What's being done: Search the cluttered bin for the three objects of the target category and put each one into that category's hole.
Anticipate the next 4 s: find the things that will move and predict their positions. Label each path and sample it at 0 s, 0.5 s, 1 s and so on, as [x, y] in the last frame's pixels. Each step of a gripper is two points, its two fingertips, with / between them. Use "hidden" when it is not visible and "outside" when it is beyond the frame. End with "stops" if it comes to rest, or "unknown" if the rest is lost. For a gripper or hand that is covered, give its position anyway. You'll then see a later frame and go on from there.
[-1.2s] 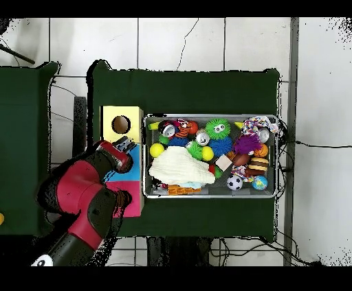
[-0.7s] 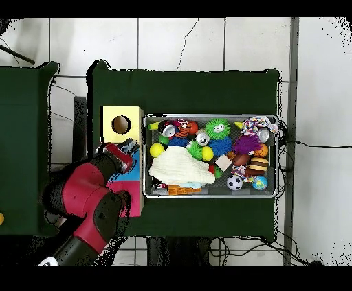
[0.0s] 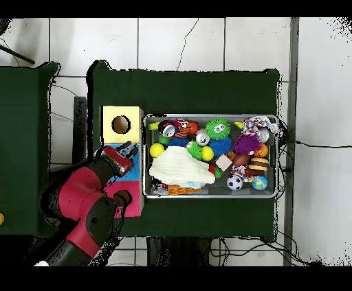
blue-grey patterned fabric pouch: [127, 150] [123, 154] [124, 157] [127, 160] [126, 160] [125, 161] stops
gripper: [133, 144]/[137, 147] [128, 147]/[132, 150] [131, 152]/[135, 155] [133, 154]/[136, 157] [132, 154]/[136, 157] [130, 154]/[137, 160] [131, 156]/[139, 164] [133, 157]/[142, 165] [149, 157]/[158, 166]

